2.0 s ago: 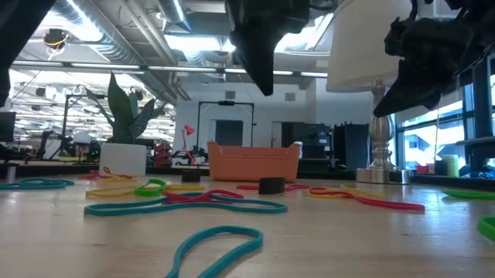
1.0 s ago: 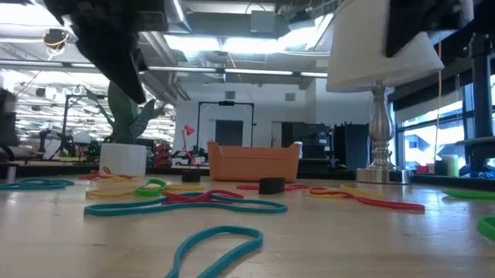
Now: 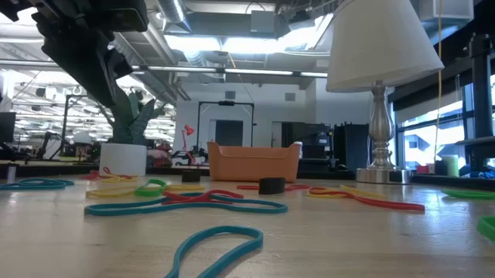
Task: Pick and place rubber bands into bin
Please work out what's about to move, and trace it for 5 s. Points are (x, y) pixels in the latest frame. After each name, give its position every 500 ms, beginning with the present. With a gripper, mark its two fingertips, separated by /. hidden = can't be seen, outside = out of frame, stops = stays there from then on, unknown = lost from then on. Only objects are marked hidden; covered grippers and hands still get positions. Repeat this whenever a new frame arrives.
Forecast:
green rubber band: hidden hidden hidden hidden hidden (374, 39) (287, 79) (247, 114) hidden hidden hidden
robot's left gripper: (110, 104)/(110, 104) (111, 101)/(110, 101) (121, 93)/(121, 93) (132, 88)/(131, 88) (122, 89)/(122, 89) (110, 81)/(110, 81) (114, 66)/(114, 65) (128, 80)/(127, 80) (131, 86)/(131, 86) stops
robot's right gripper: outside outside outside outside outside (363, 19)/(363, 19) (260, 68)/(260, 68) (244, 123)/(244, 123) (246, 158)/(247, 158) (249, 155)/(254, 156) (244, 122)/(247, 123)

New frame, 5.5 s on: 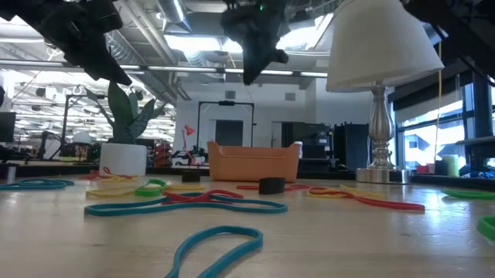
red rubber band: hidden hidden hidden hidden hidden hidden hidden hidden (43, 119) (191, 95) (243, 125)
robot's left gripper: (130, 84)/(130, 84) (144, 85)/(144, 85) (167, 80)/(167, 80) (121, 67)/(121, 67) outside outside outside outside (46, 67)/(46, 67) (215, 79)/(215, 79) (248, 135)/(248, 135)
robot's right gripper: (245, 83)/(245, 83) (270, 98)/(270, 98) (379, 110)/(379, 110) (397, 116)/(396, 117) (394, 117)/(393, 117) (393, 117)/(392, 118) (393, 117)/(392, 118) (391, 117)/(391, 118) (388, 118)/(387, 118) (366, 107)/(366, 108) (358, 107)/(358, 107)

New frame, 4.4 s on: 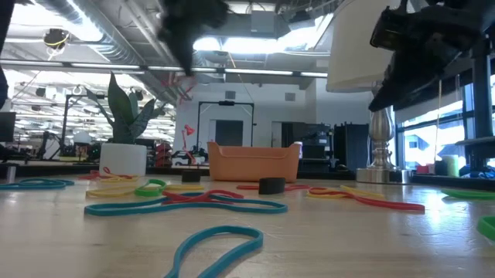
red rubber band: (178, 87) (243, 125) hidden hidden hidden hidden hidden hidden hidden hidden hidden
teal rubber band: (187, 205) (187, 205) (187, 205) (187, 205) (187, 205) (187, 205) (187, 205) (187, 205) (187, 205) (197, 181) (215, 141)
robot's left gripper: (191, 78)/(191, 78) (249, 119)/(249, 119) (242, 161)/(242, 161) (240, 149)/(241, 151) (238, 114)/(238, 114) (158, 109)/(158, 109) (100, 114)/(100, 114) (83, 113)/(83, 113) (77, 112)/(77, 111) stops
robot's right gripper: (370, 109)/(370, 109) (359, 106)/(359, 107) (354, 112)/(354, 113) (354, 126)/(354, 126) (362, 130)/(362, 130) (342, 104)/(342, 104) (269, 74)/(269, 74) (244, 124)/(249, 127) (247, 195)/(253, 193) (247, 209)/(247, 209) (223, 71)/(223, 72)

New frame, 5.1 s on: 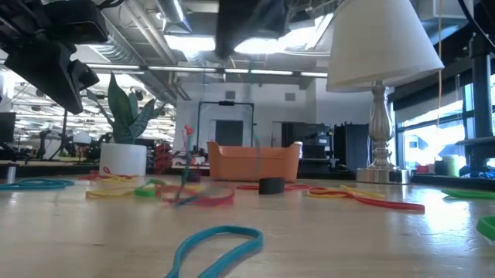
teal rubber band: (218, 133) (230, 84) (229, 53) (226, 43) (248, 140) (263, 170) (287, 139) (283, 97) (258, 67) (247, 87) (250, 133)
red rubber band: (196, 195) (209, 173) (208, 153) (220, 122) (198, 186) (193, 198) (243, 194) (272, 191) (263, 190) stops
robot's left gripper: (77, 111)/(77, 111) (77, 111)/(77, 111) (77, 111)/(77, 111) (81, 111)/(81, 111) (82, 111)/(81, 111) (89, 108)/(89, 108) (90, 108)/(90, 108) (93, 108)/(93, 108) (99, 108)/(99, 108) (109, 110)/(109, 110) (127, 115)/(127, 114)
robot's right gripper: (222, 54)/(222, 54) (235, 20)/(235, 20) outside outside (278, 115)/(278, 115) (274, 121)/(275, 122) (323, 108)/(323, 107) outside (256, 5)/(256, 5) (256, 64)/(256, 64) (251, 131)/(251, 131)

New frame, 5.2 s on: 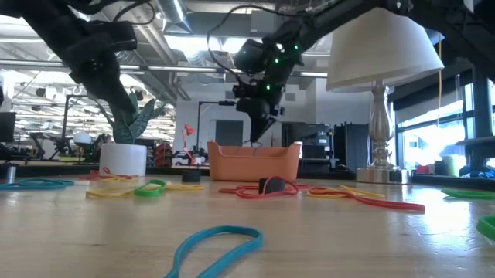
wide black rubber band: (191, 176) (191, 176) (191, 176) (191, 176) (191, 176) (191, 176) (191, 176) (203, 130) (216, 83) (238, 122) hidden
robot's left gripper: (135, 113)/(135, 113) (141, 113)/(141, 113) (139, 114)/(139, 114) (129, 119)/(129, 119) (131, 119)/(131, 119) (169, 124)/(169, 124) (189, 171)/(195, 171) (194, 177)/(194, 177) (224, 91)/(224, 91) (253, 130)/(253, 130) (239, 159)/(243, 159)
robot's right gripper: (251, 142)/(251, 142) (249, 143)/(253, 144) (253, 145)/(263, 148) (258, 146)/(268, 147) (255, 96)/(255, 96) (336, 99)/(337, 99) (363, 100)/(363, 101) (375, 109)/(375, 109) (373, 109)/(373, 109) (368, 109)/(368, 110) (366, 111)/(366, 112)

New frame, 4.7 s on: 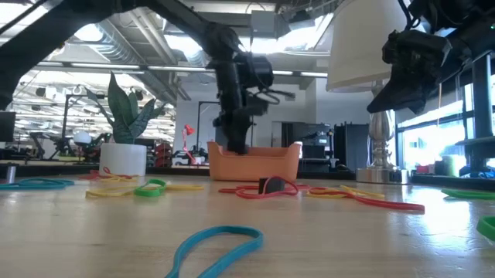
yellow rubber band: (345, 192) (345, 192) (345, 192) (345, 192) (345, 192) (345, 192) (341, 179) (320, 110) (300, 42) (271, 61) (259, 118)
red rubber band: (367, 199) (367, 199) (367, 199) (367, 199) (367, 199) (367, 199) (365, 199) (355, 198) (345, 197) (340, 199) (339, 200)
robot's left gripper: (242, 156)/(242, 156) (239, 159)/(243, 159) (238, 120)/(240, 120) (220, 121)/(220, 121) (150, 128)/(150, 128) (123, 128)/(123, 128) (125, 122)/(125, 122) (126, 122)/(126, 122) (127, 121)/(127, 121) (134, 122)/(134, 122) (146, 126)/(146, 126)
robot's right gripper: (367, 110)/(367, 111) (366, 111)/(366, 112) (366, 111)/(366, 112) (364, 108)/(364, 108) (361, 112)/(361, 113) (361, 167)/(348, 165) (373, 212)/(362, 209) (363, 127)/(362, 127) (306, 21)/(306, 21) (264, 46)/(264, 46) (251, 105)/(251, 105)

